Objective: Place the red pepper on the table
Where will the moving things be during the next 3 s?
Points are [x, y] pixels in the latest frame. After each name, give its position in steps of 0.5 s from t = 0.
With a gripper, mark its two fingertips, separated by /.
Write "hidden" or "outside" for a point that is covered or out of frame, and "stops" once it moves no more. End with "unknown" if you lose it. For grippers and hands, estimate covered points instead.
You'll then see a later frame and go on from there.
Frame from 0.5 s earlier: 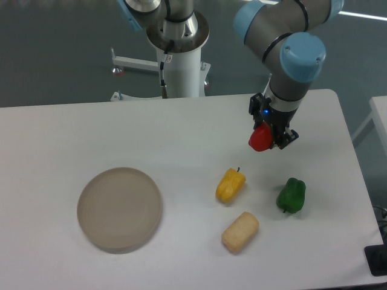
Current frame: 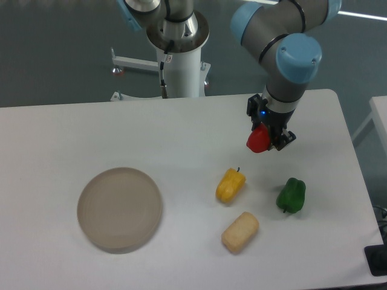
red pepper: [259, 140] [223, 145] [187, 151] [166, 157] [169, 155] stops
gripper: [266, 143]/[260, 136] [221, 147]/[215, 140] [196, 153]/[186, 142] [177, 161]/[163, 146] [183, 163]/[162, 142] [216, 163]/[191, 143] [241, 159]/[221, 135]

